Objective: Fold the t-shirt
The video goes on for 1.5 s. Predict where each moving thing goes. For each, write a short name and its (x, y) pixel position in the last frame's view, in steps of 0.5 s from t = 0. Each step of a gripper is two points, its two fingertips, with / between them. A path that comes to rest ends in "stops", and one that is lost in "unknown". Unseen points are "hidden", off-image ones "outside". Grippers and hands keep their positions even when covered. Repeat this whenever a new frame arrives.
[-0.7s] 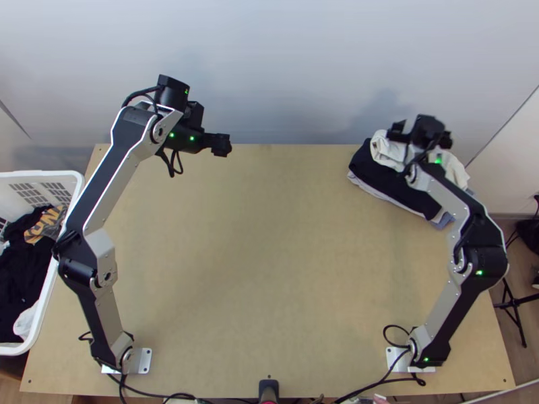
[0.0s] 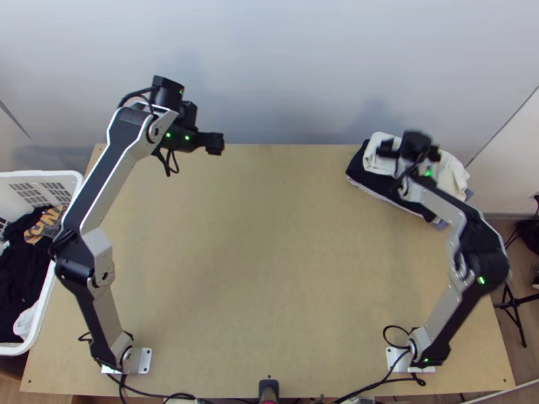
robot's left gripper: (195, 144)/(223, 147) (124, 99)/(163, 98) (11, 185)/(59, 173) (46, 236)/(88, 224)
robot's right gripper: (394, 133)/(425, 136) (480, 73)/(528, 89) (499, 207)/outside (417, 229)/(457, 229)

